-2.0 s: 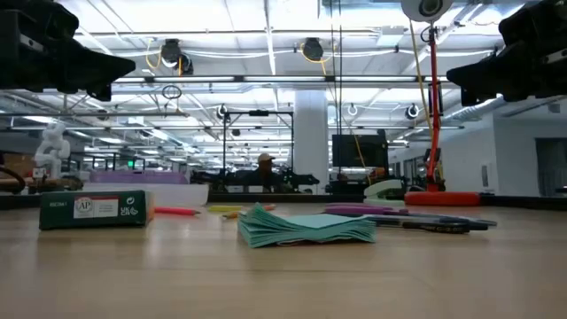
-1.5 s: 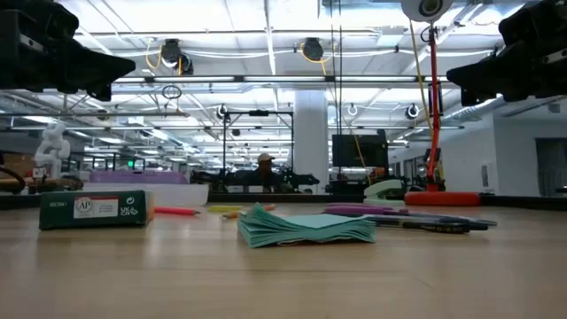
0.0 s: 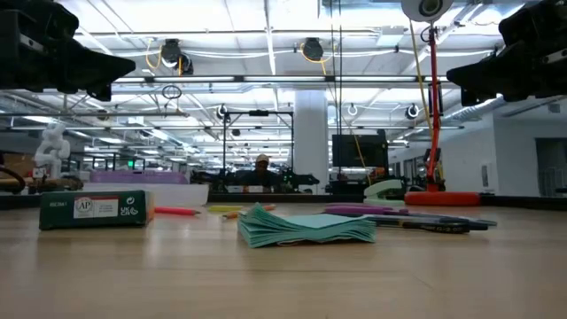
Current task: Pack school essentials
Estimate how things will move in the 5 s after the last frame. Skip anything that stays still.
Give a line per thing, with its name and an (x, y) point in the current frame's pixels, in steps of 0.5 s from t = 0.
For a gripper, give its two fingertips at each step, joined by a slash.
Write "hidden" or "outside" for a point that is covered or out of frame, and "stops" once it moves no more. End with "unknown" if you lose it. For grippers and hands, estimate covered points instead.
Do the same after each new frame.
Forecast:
robot's left gripper: (134, 65)/(133, 64) (134, 65)/(133, 64) (134, 65)/(133, 64) (134, 65)/(133, 64) (134, 65)/(133, 64) (134, 65)/(133, 64) (134, 65)/(133, 64) (134, 65)/(133, 64) (133, 45)/(132, 44) outside outside
robot's right gripper: (454, 85)/(454, 85) (454, 85)/(454, 85) (454, 85)/(454, 85) (454, 84)/(454, 84) (450, 77)/(450, 77) outside outside outside outside outside outside

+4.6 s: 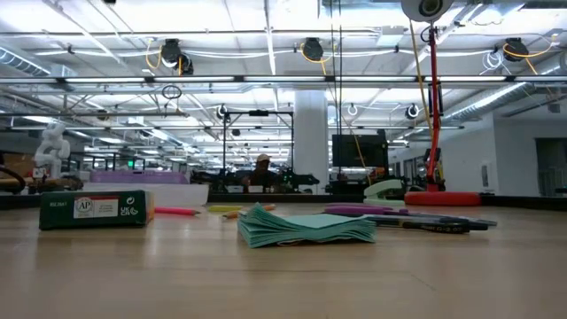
robot's left gripper: outside outside (203, 6)/(202, 5) (218, 53)/(218, 51) (201, 119)/(199, 114) (199, 146)/(199, 142) (166, 183)/(166, 184) (161, 193)/(155, 199) (166, 200)/(157, 207) (165, 205)/(153, 211) (168, 209)/(157, 215)
robot's right gripper: outside outside (371, 21)/(371, 21) (368, 41)/(368, 41) (368, 41)/(368, 41) (368, 42)/(368, 42) (371, 47)/(371, 47) stops

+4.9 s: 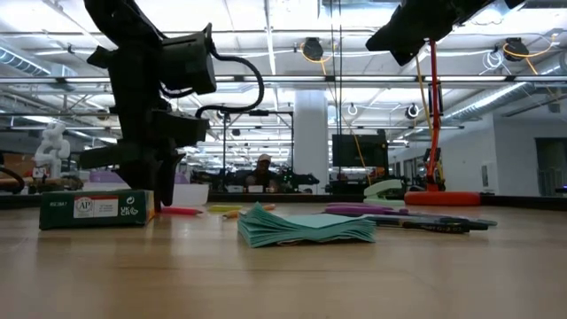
pink pencil: (144, 209) (144, 209) (149, 210) (152, 210) (154, 206) (155, 202) (158, 192) (166, 166) (167, 157) (163, 159) (160, 160)
robot's left gripper: (168, 206)/(157, 212) (168, 214)/(157, 221) (162, 220)/(158, 222) (160, 221)/(157, 222) (164, 206)/(161, 207) (163, 205)/(161, 206) (163, 195)/(162, 196) (173, 166)/(172, 166) (174, 160)/(174, 161) (168, 162)/(168, 162) (165, 162)/(166, 163)

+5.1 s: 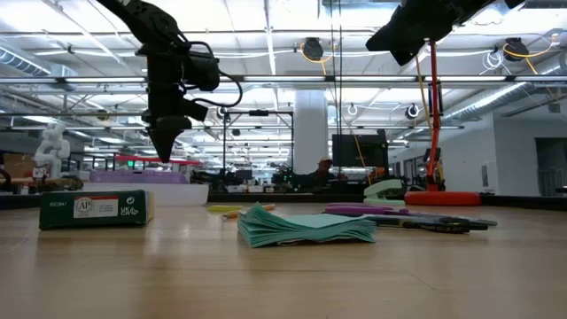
pink pencil: (159, 160) (150, 167) (149, 175) hidden hidden hidden hidden hidden hidden hidden hidden
robot's left gripper: (165, 162)/(166, 163) (155, 168)/(156, 169) (156, 179)/(156, 180) (155, 187)/(155, 188) (153, 187)/(155, 190) (183, 137)/(188, 138) (215, 100)/(219, 99) (242, 137)/(250, 134) (253, 159)/(266, 163) (240, 151)/(258, 154) (253, 189)/(280, 195)

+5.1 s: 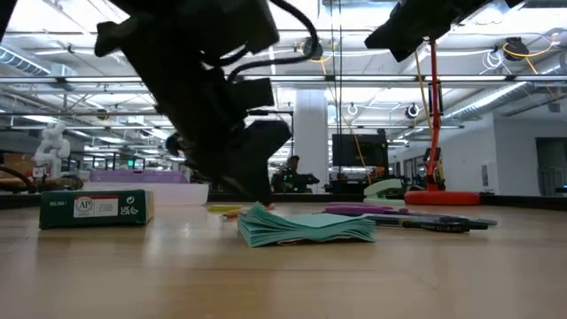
orange pencil: (250, 212) (250, 212) (251, 212) (251, 212) (257, 211) (256, 204) (256, 184) (260, 156) (253, 112) (241, 82) (214, 67)
robot's left gripper: (246, 194)/(273, 204) (241, 208)/(264, 216) (237, 213)/(252, 219) (232, 217)/(247, 224) (236, 219)/(241, 222) (236, 212)/(238, 213) (246, 185)/(248, 186) (247, 164)/(249, 165) (237, 109)/(239, 109) (225, 82)/(226, 81) (199, 67)/(200, 66)
robot's right gripper: (370, 45)/(370, 45) (372, 48)/(372, 48) (371, 47)/(371, 47) (371, 47)/(371, 47) (371, 47)/(371, 47) (371, 47)/(371, 47) (373, 49)/(373, 49) (374, 52)/(374, 52) (378, 57)/(378, 57) stops

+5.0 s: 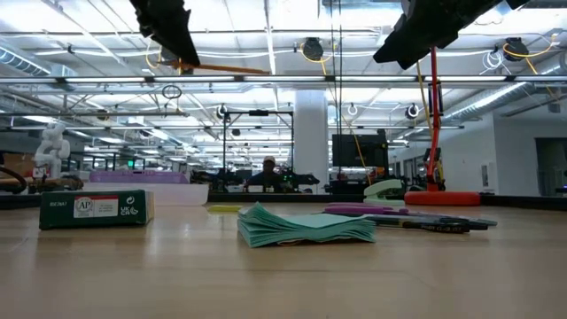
orange pencil: (214, 67) (185, 67) (162, 97) (127, 138) (129, 156) (132, 169) (136, 173) hidden hidden hidden hidden
robot's left gripper: (199, 67)/(200, 66) (173, 66)/(174, 66) (147, 95)/(148, 96) (122, 137)/(123, 138) (124, 152)/(124, 153) (126, 168)/(127, 169) (130, 164)/(130, 169) (130, 164)/(133, 172) (111, 174)/(115, 178) (97, 181)/(100, 185) (114, 185)/(114, 185)

